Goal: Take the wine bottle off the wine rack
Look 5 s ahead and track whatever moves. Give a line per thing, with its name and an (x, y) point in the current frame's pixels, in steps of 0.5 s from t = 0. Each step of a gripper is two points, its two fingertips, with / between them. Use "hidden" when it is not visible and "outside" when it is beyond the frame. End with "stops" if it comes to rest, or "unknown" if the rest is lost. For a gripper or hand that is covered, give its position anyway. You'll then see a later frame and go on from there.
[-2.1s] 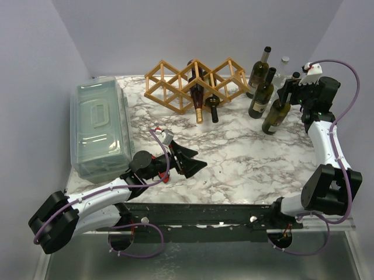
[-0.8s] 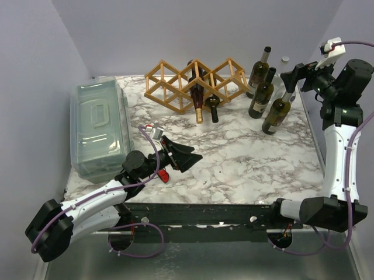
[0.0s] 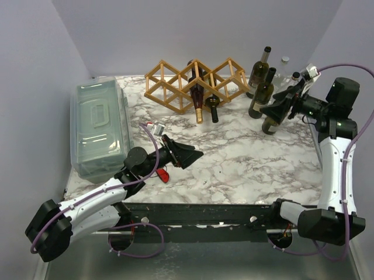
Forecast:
robot's left gripper: (194, 147)/(202, 152) (194, 146)/(204, 150) (194, 144)/(208, 148) (193, 138)/(212, 141) (191, 134)/(212, 135) (191, 121)/(212, 121) (188, 122)/(209, 124) (180, 130)/(200, 133) (174, 137)/(194, 139) (173, 140)/(192, 142) (172, 140)/(191, 142)
robot's right gripper: (261, 108)/(273, 96) (254, 128)/(263, 118) (250, 136)/(259, 127) (250, 137)/(260, 127) (250, 137)/(260, 127) (250, 137)/(260, 128) (242, 137)/(253, 127) (218, 130)/(232, 119) (208, 113)/(226, 110) (208, 106)/(222, 106) (209, 108)/(220, 108)

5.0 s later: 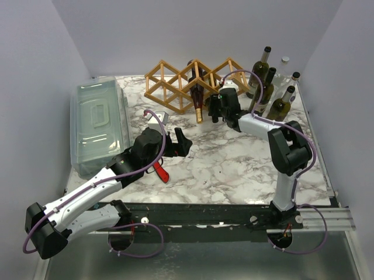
green wine bottle with white label: (211, 94) (211, 94) (211, 94) (211, 95) (211, 96) (212, 98) (213, 101) (213, 103) (214, 106) (215, 109) (217, 113)
robot's right gripper: (209, 108)/(220, 108) (208, 107)/(217, 107) (207, 108)/(217, 108) (210, 109)/(214, 109) (211, 111)/(216, 111) (213, 114)/(218, 114) (214, 116)/(219, 116) (215, 119)/(220, 119) (215, 121)/(221, 121) (218, 126)/(223, 126) (221, 132)/(227, 131)

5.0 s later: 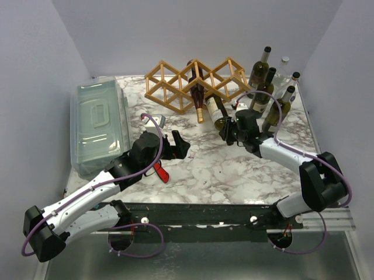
green wine bottle with white label: (217, 113) (218, 117) (218, 126) (217, 138) (214, 150) (211, 156) (209, 160) (208, 161) (205, 164) (202, 168) (203, 170)
robot's left gripper: (170, 143)/(189, 144) (171, 142)/(190, 145) (177, 144)/(194, 153) (190, 153)/(201, 173) (198, 154)/(203, 177) (205, 153)/(207, 175) (207, 150)/(209, 172) (205, 150)/(207, 170) (204, 152)/(206, 170) (199, 160)/(202, 177) (198, 162)/(203, 179)
robot's right gripper: (221, 132)/(227, 131) (225, 138)/(230, 137) (229, 147)/(234, 145) (236, 155)/(240, 151) (236, 163)/(239, 158) (234, 165)/(236, 160) (232, 169)/(233, 164) (232, 170)/(233, 165) (231, 171)/(232, 166) (226, 174)/(225, 163) (219, 157)/(217, 139)

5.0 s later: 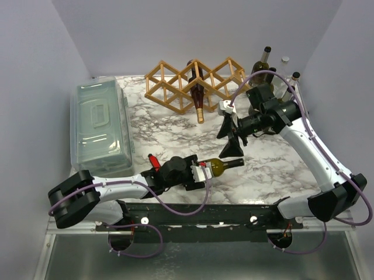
green wine bottle with white label: (203, 170) (202, 164) (203, 156) (206, 154) (209, 153) (210, 154) (215, 155) (227, 153) (243, 147) (265, 139) (279, 134)
robot's left gripper: (198, 163)/(203, 179) (197, 159)/(206, 175) (200, 152)/(212, 165) (205, 151)/(216, 162) (209, 151)/(220, 161) (211, 151)/(222, 161) (211, 151)/(222, 163) (204, 150)/(215, 164) (195, 148)/(205, 162) (190, 149)/(201, 162) (189, 148)/(200, 161)
robot's right gripper: (219, 157)/(217, 138) (230, 132)/(235, 120) (228, 125)/(233, 118) (220, 128)/(223, 120) (213, 128)/(215, 121) (212, 122)/(213, 120) (214, 129)/(215, 125) (226, 128)/(228, 125) (242, 122)/(245, 118) (267, 114)/(272, 112) (286, 112)/(292, 112)

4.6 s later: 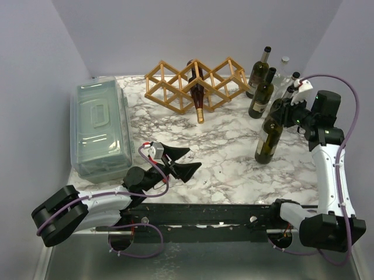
green wine bottle with white label: (269, 137) (281, 133) (291, 129) (294, 125) stops
robot's left gripper: (190, 149)/(201, 162) (189, 148)/(200, 161) (189, 148)/(200, 162) (189, 149)/(200, 163) (189, 149)/(199, 162) (189, 148)/(199, 162) (188, 148)/(199, 162) (187, 149)/(197, 161) (187, 145)/(197, 153) (188, 143)/(199, 149) (189, 137)/(203, 142)
robot's right gripper: (271, 113)/(277, 112) (287, 111)/(294, 111) (303, 105)/(309, 105) (305, 102)/(311, 103) (303, 102)/(310, 103) (299, 103)/(312, 103) (300, 97)/(323, 98) (302, 77)/(329, 74) (280, 95)/(298, 85) (269, 113)/(282, 103) (263, 127)/(274, 117)

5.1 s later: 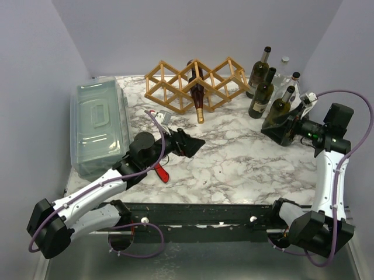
robot's left gripper: (190, 135)/(204, 140) (188, 126)/(206, 127) (190, 121)/(210, 119) (190, 111)/(208, 109) (193, 106)/(209, 104) (192, 107)/(205, 105) (193, 109)/(205, 107) (196, 109)/(204, 108) (197, 109)/(203, 108) (195, 111)/(202, 109) (193, 109)/(203, 107)
robot's right gripper: (262, 129)/(272, 119) (256, 139)/(265, 130) (255, 141)/(263, 131) (254, 142)/(262, 133) stops

